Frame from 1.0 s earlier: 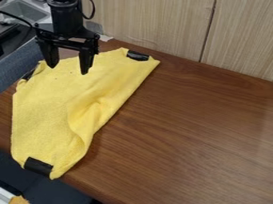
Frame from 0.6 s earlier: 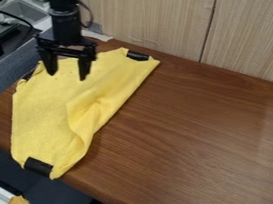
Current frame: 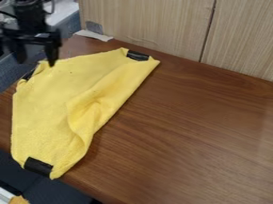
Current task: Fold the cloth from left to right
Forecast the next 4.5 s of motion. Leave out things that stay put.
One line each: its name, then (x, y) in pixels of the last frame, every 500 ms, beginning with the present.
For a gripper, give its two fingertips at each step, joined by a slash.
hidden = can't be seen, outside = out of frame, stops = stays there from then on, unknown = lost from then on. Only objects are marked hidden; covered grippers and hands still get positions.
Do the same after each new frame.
yellow cloth with black tape: (71, 103) (71, 103) (69, 103) (67, 103) (71, 103) (79, 105) (81, 112) (81, 113) (77, 114) (73, 115)
black robot gripper: (21, 63)/(52, 66) (10, 68)/(36, 70) (16, 74)/(33, 75) (23, 79)/(30, 80) (35, 72)/(41, 72) (62, 69)/(69, 69) (87, 87)/(93, 87) (93, 103)/(100, 103) (83, 99)/(101, 103) (72, 91)/(100, 101)

